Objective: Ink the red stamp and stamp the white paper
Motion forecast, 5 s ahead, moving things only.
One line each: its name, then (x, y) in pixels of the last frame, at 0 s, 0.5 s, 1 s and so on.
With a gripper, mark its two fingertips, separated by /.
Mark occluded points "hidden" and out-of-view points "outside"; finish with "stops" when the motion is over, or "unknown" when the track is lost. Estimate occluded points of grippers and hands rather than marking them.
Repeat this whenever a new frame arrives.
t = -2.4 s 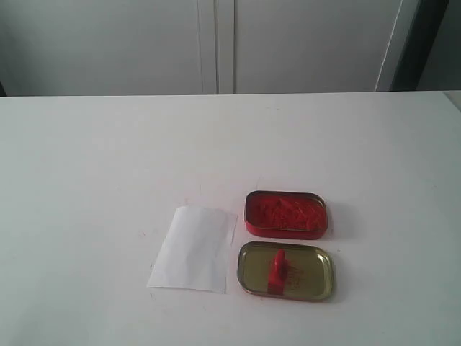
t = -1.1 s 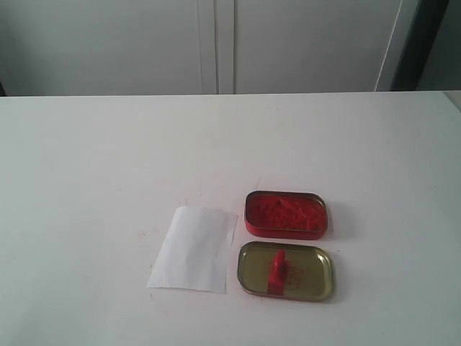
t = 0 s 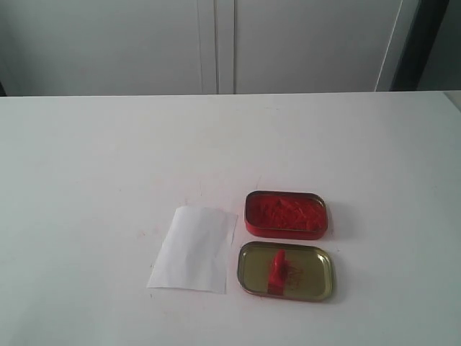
robot's right gripper: outside (458, 174)/(458, 174) (429, 221)/(429, 221) (383, 248)/(383, 248) (338, 249)/(338, 249) (284, 255)/(284, 255) (280, 250)/(280, 250) (274, 248)/(280, 250) (269, 241)/(293, 247) (263, 257)/(286, 262) (266, 254)/(289, 260)

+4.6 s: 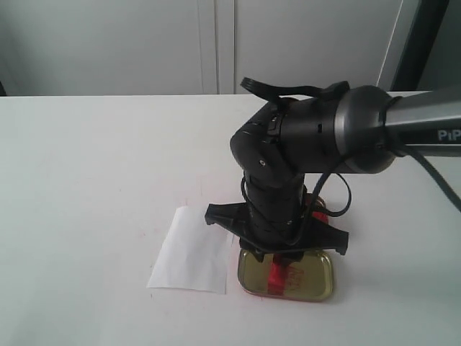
red stamp: (277, 272) (277, 272) (277, 272) (278, 271) (279, 262) (280, 241) (278, 216) (290, 207) (302, 199) (314, 190) (311, 194)
robot's right gripper: (262, 256)/(285, 262) (266, 255)/(289, 260) (266, 267)/(289, 273) (272, 271)/(283, 274) (272, 258)/(283, 261) (275, 246)/(286, 248) (273, 221)/(285, 222) (284, 199)/(295, 199) (310, 193)/(321, 192) stops

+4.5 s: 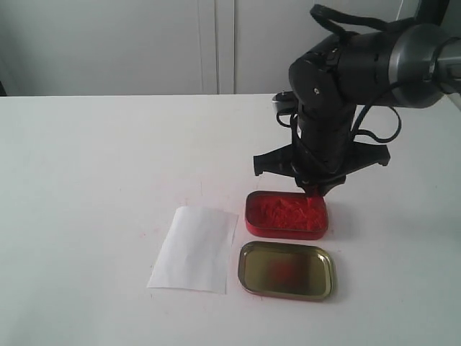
red stamp: (314, 190) (311, 194) (308, 197) (310, 202) (308, 203) (306, 204) (306, 205) (305, 205) (306, 198) (306, 190) (306, 190)
red ink tin: (286, 215) (286, 215) (286, 215) (286, 215) (286, 215) (286, 215) (286, 215) (286, 215) (287, 210) (286, 205) (286, 205)
robot's right gripper: (309, 193)/(319, 192) (311, 192)/(321, 192) (300, 200)/(309, 200) (304, 209)/(313, 209) (298, 203)/(307, 202) (299, 217)/(308, 217) (299, 219)/(308, 218) (298, 213)/(307, 213) (299, 203)/(308, 202) (299, 195)/(308, 195) (299, 195)/(308, 195)

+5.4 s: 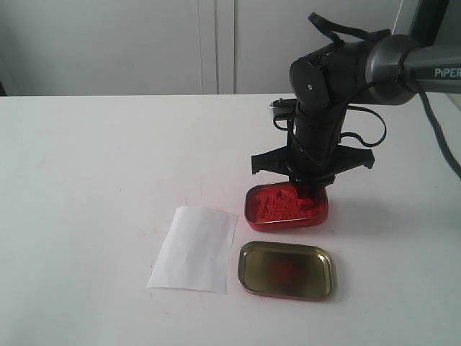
red stamp: (306, 190) (306, 190) (306, 185) (306, 184) (305, 184) (303, 183) (288, 169) (243, 173) (215, 183) (197, 201) (200, 223)
robot's right gripper: (299, 195)/(308, 195) (299, 196)/(308, 196) (299, 189)/(308, 189) (299, 189)/(308, 189) (299, 189)/(307, 189) (299, 189)/(307, 188) (288, 177)/(296, 177) (239, 172)/(247, 171) (209, 183)/(218, 181) (187, 200)/(196, 197) (196, 226)/(204, 223)

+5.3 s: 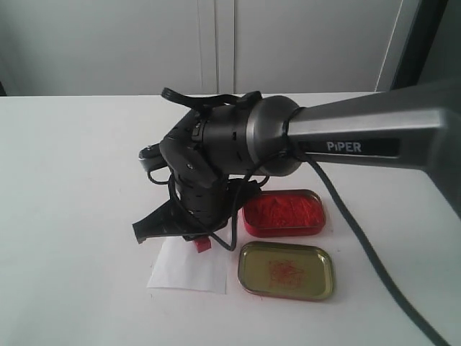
red stamp: (201, 234) (198, 232) (198, 233) (198, 239) (198, 239) (198, 239) (198, 239) (198, 239) (198, 238) (196, 231) (195, 223)
robot's right gripper: (196, 234)/(204, 231) (191, 231)/(199, 228) (196, 242)/(204, 239) (198, 253)/(206, 249) (197, 254)/(205, 251) (196, 255)/(203, 252) (195, 255)/(203, 252) (192, 251)/(200, 248) (190, 244)/(198, 240) (190, 233)/(198, 230) (187, 218)/(195, 215)

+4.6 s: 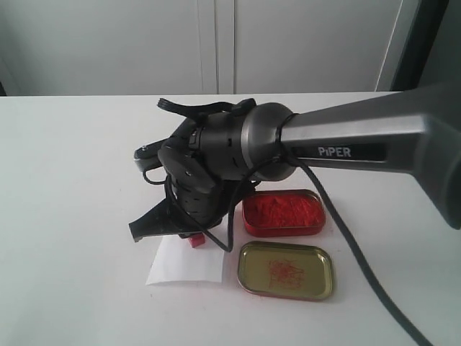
red stamp: (196, 229) (195, 222) (193, 217) (192, 214) (207, 186) (218, 158) (217, 146) (214, 157) (210, 168) (212, 179) (216, 188)
robot's right gripper: (190, 230)/(198, 227) (187, 217)/(195, 214) (187, 217)/(195, 214) (188, 215)/(196, 213) (196, 189)/(204, 189) (216, 156)/(223, 158) (202, 148)/(207, 152) (191, 162)/(196, 166) (200, 167)/(205, 171) (208, 178)/(213, 181) (207, 179)/(218, 185)

